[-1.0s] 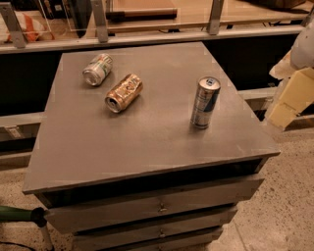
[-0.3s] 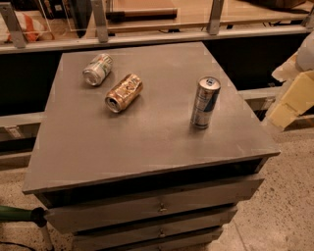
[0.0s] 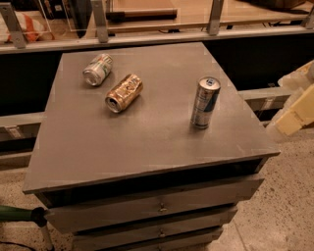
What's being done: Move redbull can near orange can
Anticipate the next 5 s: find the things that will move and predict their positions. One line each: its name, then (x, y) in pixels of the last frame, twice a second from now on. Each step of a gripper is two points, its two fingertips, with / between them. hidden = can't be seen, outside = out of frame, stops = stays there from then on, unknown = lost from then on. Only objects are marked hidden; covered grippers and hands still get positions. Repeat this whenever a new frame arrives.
Red Bull can: (205, 102) (205, 102) (205, 102) (205, 102) (205, 102) (205, 102) (205, 102) (205, 103) (204, 103) (199, 101) (192, 87)
robot gripper with yellow fingers: (271, 135)/(280, 82) (255, 136)/(271, 84) (231, 131)/(261, 79) (217, 129)/(257, 79) (214, 129)/(256, 79) (208, 126)/(247, 78) (203, 123)/(238, 77) (197, 118)/(228, 81) (191, 106)/(210, 85) (189, 96)/(200, 83) (183, 84)/(192, 70)

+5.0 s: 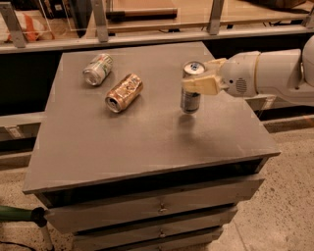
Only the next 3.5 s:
Red Bull can: (192, 87) (183, 77) (170, 71) (159, 74) (153, 77) stops
robot gripper with yellow fingers: (183, 84)/(192, 70) (173, 73)/(183, 60) (160, 67)/(170, 54) (150, 69)/(158, 57) (142, 72)/(151, 60) (140, 74)/(149, 62) (139, 77)/(152, 63) (138, 81)/(155, 65)

